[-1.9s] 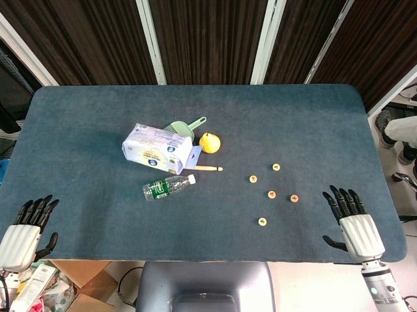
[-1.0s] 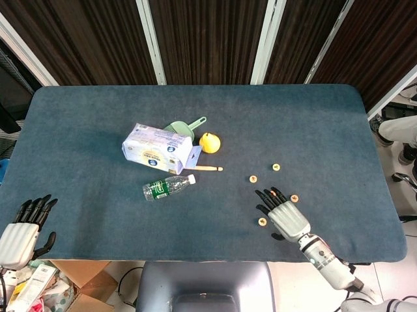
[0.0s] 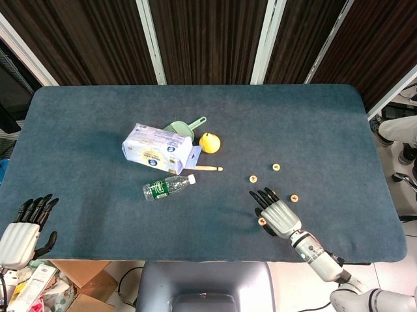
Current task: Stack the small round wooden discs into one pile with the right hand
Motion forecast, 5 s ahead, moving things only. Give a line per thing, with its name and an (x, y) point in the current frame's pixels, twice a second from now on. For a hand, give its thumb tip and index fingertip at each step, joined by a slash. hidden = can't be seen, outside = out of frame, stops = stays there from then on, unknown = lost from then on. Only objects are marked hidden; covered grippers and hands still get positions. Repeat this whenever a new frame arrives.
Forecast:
small round wooden disc: (263, 222) (263, 222) (267, 207) (274, 194) stops
right robot hand: (264, 226)/(259, 216) (265, 226)/(260, 216) (268, 212)/(265, 201) (275, 199)/(272, 188) (274, 198)/(271, 187) (276, 199)/(273, 188) (287, 201)/(283, 186) (296, 203)/(292, 189) (297, 204)/(293, 192) (296, 203)/(292, 192) (292, 201)/(288, 191)

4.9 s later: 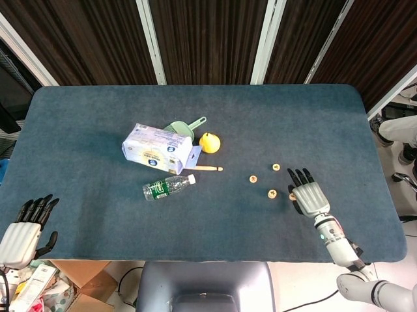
small round wooden disc: (293, 197) (281, 194) (274, 192) (273, 193) (273, 193) hidden hidden hidden hidden hidden (273, 193)
small round wooden disc: (253, 179) (253, 179) (253, 179) (253, 179) (253, 179) (253, 179) (253, 179) (253, 179) (252, 181) (255, 185) (272, 192)
left robot hand: (56, 232)/(59, 199) (55, 232)/(57, 199) (55, 232)/(57, 199) (55, 232)/(58, 199) (54, 232)/(56, 199) (52, 232)/(55, 198) stops
right robot hand: (295, 201)/(291, 191) (282, 199)/(278, 188) (275, 197)/(271, 187) (275, 197)/(271, 185) (270, 191)/(264, 174) (260, 183)/(255, 167) (256, 183)/(252, 172) (255, 183)/(252, 173) (254, 185)/(251, 175) (257, 189)/(254, 179) (275, 197)/(271, 186)

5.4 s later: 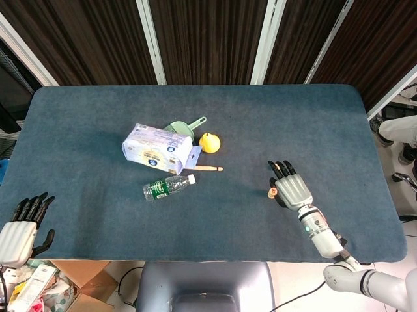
small round wooden disc: (276, 167) (276, 167) (276, 167) (276, 167) (276, 167) (276, 167) (276, 167) (273, 165) (266, 176) (268, 187) (273, 190)
right robot hand: (276, 196)/(272, 185) (276, 197)/(272, 186) (276, 197)/(273, 186) (282, 190)/(278, 176) (288, 174)/(285, 159) (278, 171)/(275, 158) (277, 172)/(275, 161) (273, 170)/(271, 160) (267, 181)/(264, 171) (270, 192)/(266, 182) (275, 194)/(271, 184)

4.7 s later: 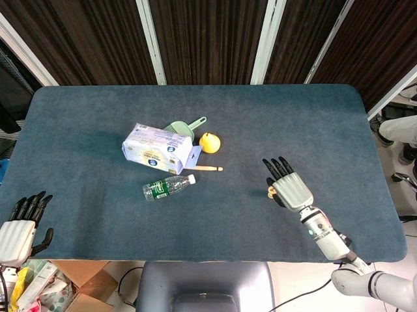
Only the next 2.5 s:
right robot hand: (274, 194)/(270, 184) (276, 194)/(271, 184) (276, 196)/(272, 186) (279, 201)/(273, 187) (291, 223)/(284, 192) (298, 236)/(291, 194)

